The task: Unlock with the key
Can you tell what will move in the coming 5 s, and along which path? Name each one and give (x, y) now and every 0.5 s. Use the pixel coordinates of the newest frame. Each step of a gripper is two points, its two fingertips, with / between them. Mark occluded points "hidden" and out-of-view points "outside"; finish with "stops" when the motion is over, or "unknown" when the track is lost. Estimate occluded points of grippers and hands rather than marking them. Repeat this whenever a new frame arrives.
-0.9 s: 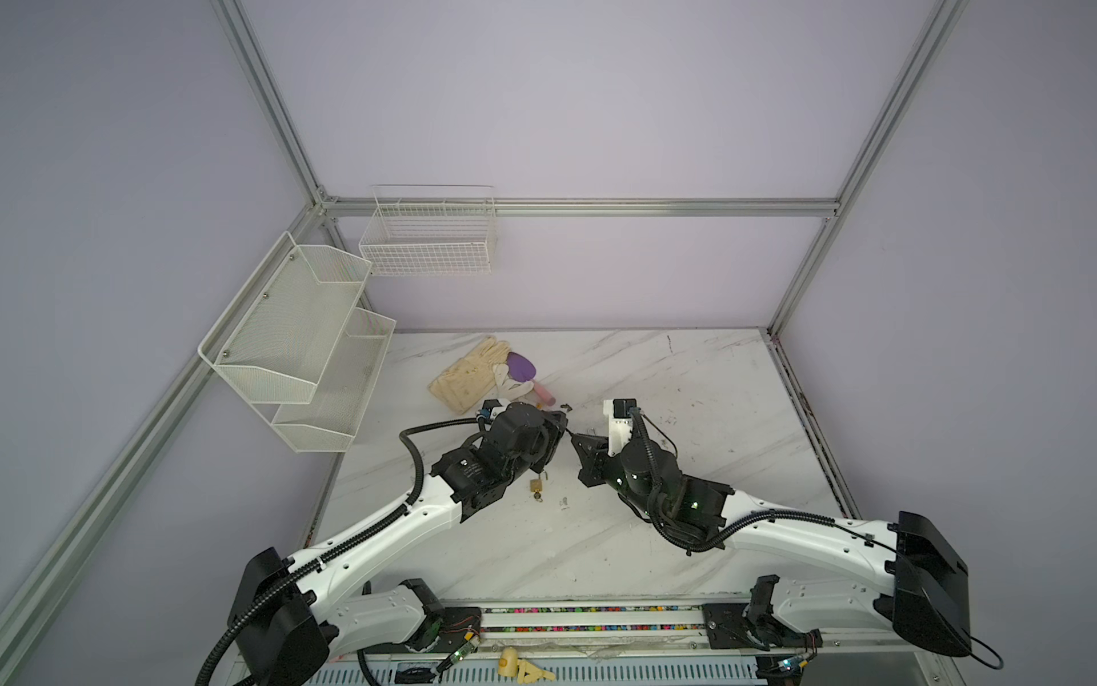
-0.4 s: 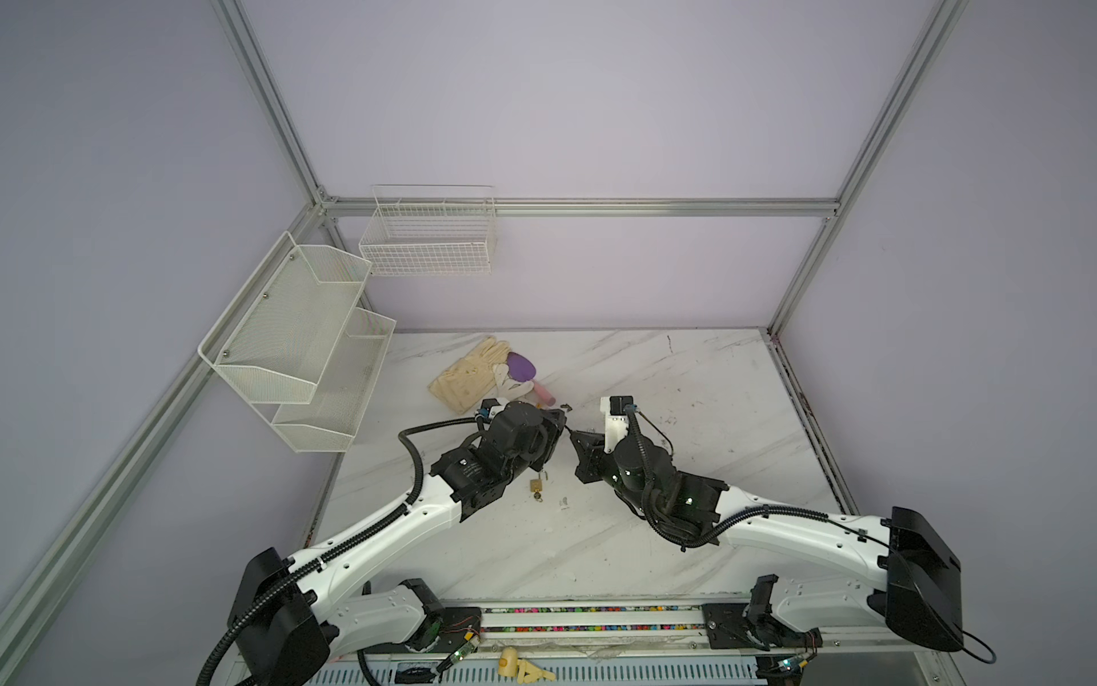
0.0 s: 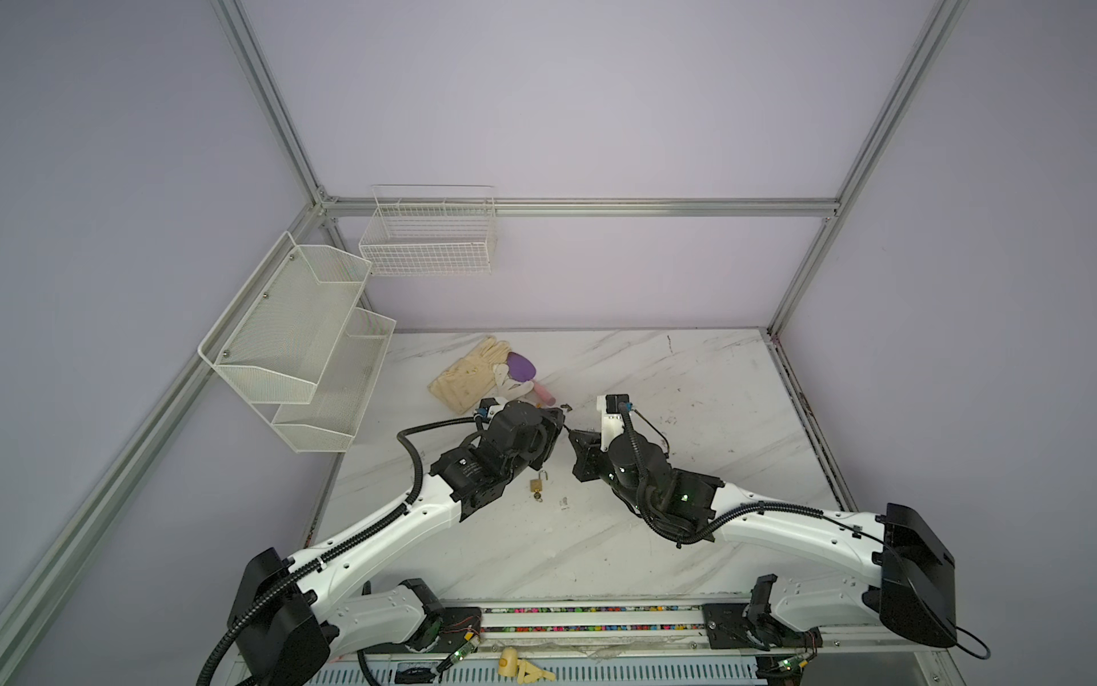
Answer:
black padlock: (562, 425) (565, 424) (562, 422) hidden hidden (564, 434) (570, 431) (583, 434) stops
robot's left gripper: (556, 424)/(561, 413) (559, 424)/(563, 413) (559, 429)/(563, 417) (556, 419)/(559, 407) (555, 414)/(558, 402) (552, 430)/(559, 420) (567, 437)/(579, 440) (578, 434)/(589, 444) stops
robot's right gripper: (571, 433)/(573, 433) (572, 429)/(575, 428) (564, 430)/(566, 429) (562, 414)/(564, 414) (561, 412)/(562, 412) (583, 410)/(597, 412) (592, 418)/(624, 414) (590, 422)/(626, 417) (583, 414)/(622, 409) (588, 423)/(629, 415) (593, 433)/(633, 424)

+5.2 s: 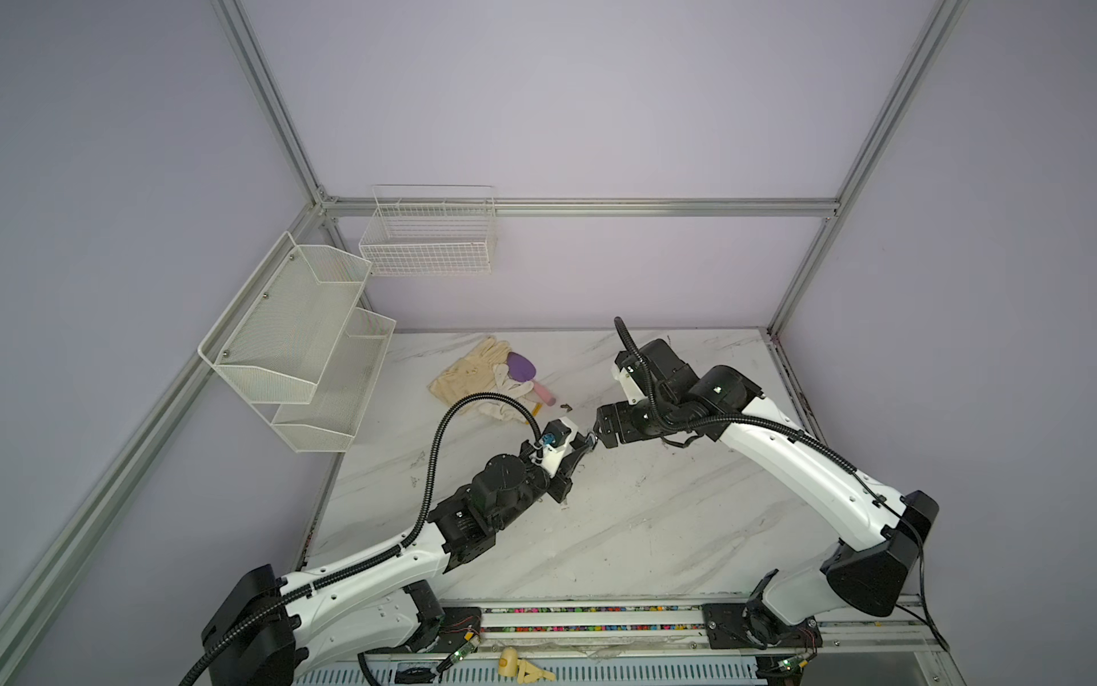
black padlock: (590, 439) (586, 441) (584, 442) (585, 443) (586, 448) hidden hidden (595, 518) stops
robot's left gripper: (575, 436)/(586, 445) (570, 439)/(582, 448) (570, 440)/(582, 448) (570, 441)/(581, 449) (582, 459)/(595, 463) (591, 504)/(604, 504) (589, 514)/(602, 514) (583, 520)/(602, 518) (566, 478)/(613, 471) (408, 415)/(455, 398) (405, 425)/(448, 418)
robot's right gripper: (597, 431)/(637, 422) (600, 420)/(637, 413) (589, 441)/(627, 431) (591, 437)/(629, 426) (625, 393)/(667, 397) (663, 412)/(697, 430) (668, 421)/(699, 440) (665, 424)/(697, 442) (668, 411)/(699, 429) (701, 373)/(738, 391) (694, 397)/(735, 403)

